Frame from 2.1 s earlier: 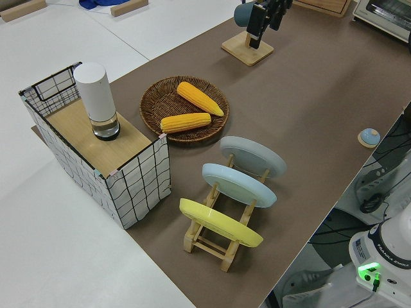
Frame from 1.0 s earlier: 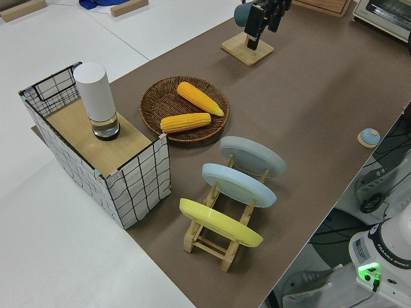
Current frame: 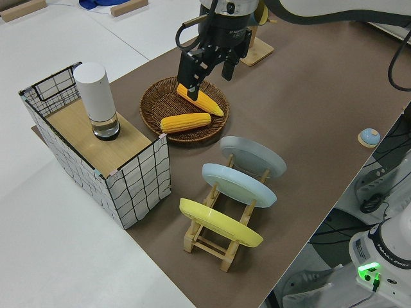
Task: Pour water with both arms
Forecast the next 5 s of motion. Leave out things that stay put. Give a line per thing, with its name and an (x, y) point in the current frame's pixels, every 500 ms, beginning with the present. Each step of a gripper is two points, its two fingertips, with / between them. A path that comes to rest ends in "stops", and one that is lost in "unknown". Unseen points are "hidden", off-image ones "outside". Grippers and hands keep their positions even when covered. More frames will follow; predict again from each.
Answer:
robot's left gripper: (226, 78)/(194, 96) (194, 93)/(159, 111) (164, 104)/(127, 126) (139, 97)/(103, 121) (126, 95)/(92, 117) (117, 99)/(84, 120) (116, 95)/(84, 117) (114, 96)/(82, 117) (107, 97)/(86, 111) stops
robot's right gripper: outside outside outside outside outside outside outside outside/(274, 1) outside outside outside

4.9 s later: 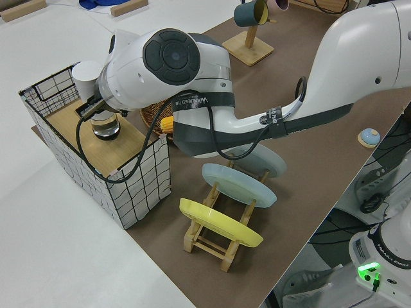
clear water bottle with white sleeve: (96, 100) (92, 96) (95, 87) (98, 81) (99, 77) (102, 73) (105, 70) (124, 56) (153, 42) (181, 42) (210, 42)
pink mug: (276, 2) (278, 1) (278, 1) (278, 0) (283, 0) (298, 0) (313, 0) (321, 4) (318, 20) (308, 50) (298, 80)
robot's left gripper: (107, 97)/(86, 111) (103, 97)/(83, 112) (105, 83)/(83, 99) (108, 76)/(87, 93) (110, 75)/(88, 91) (110, 75)/(88, 91) (114, 75)/(92, 90) (129, 60)/(108, 77) (163, 41)/(144, 55) (202, 35)/(188, 47) (221, 41)/(210, 52)
robot's right gripper: outside outside outside outside outside outside outside outside (329, 10)/(328, 11) (334, 40)/(333, 40) (308, 78)/(307, 78)

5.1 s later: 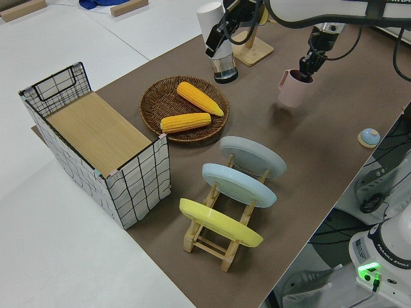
clear water bottle with white sleeve: (218, 42) (220, 44) (222, 45) (224, 45) (227, 45) (230, 44) (238, 50) (252, 59) (266, 68) (279, 75) (289, 80)
pink mug: (295, 89) (288, 90) (281, 91) (277, 92) stops
robot's left gripper: (222, 43)/(210, 54) (225, 43)/(214, 54) (227, 46)/(216, 57) (228, 46)/(217, 57) (232, 44)/(221, 55) (235, 47)/(224, 57) (241, 50)/(230, 61) (260, 57)/(249, 67) (269, 69)/(259, 79) (283, 75)/(272, 85) (298, 76)/(287, 86)
robot's right gripper: (303, 82)/(303, 82) (293, 88)/(292, 88) (288, 85)/(287, 85) (291, 84)/(284, 86) (295, 81)/(282, 84) (304, 63)/(290, 67) (321, 22)/(310, 31) outside outside outside outside

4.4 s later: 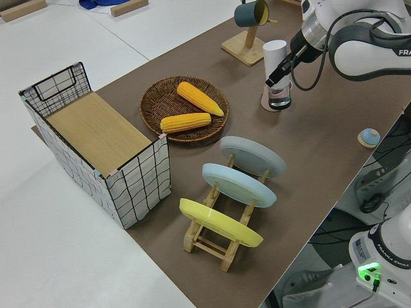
clear water bottle with white sleeve: (277, 74) (287, 79) (297, 84) (301, 86) (301, 88) (300, 89) (298, 91) stops
robot's left gripper: (279, 74)/(269, 84) (296, 76)/(285, 86) (305, 81)/(294, 90) (305, 88)/(294, 96) (305, 89)/(293, 97) (305, 89)/(294, 97) (303, 92)/(291, 100) stops

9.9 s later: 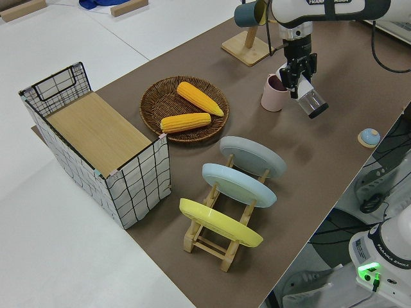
clear water bottle with white sleeve: (301, 90) (302, 90) (303, 90) (304, 91) (303, 91) (302, 91) (301, 92) (301, 95) (282, 85) (257, 72) (226, 49)
robot's left gripper: (307, 91)/(296, 98) (308, 92)/(297, 99) (310, 91)/(299, 98) (310, 91)/(299, 98) (310, 91)/(299, 98) (309, 91)/(297, 98) (306, 94)/(295, 101) (306, 96)/(295, 104) (296, 97)/(286, 105) (272, 86)/(263, 96) (233, 48)/(224, 60)

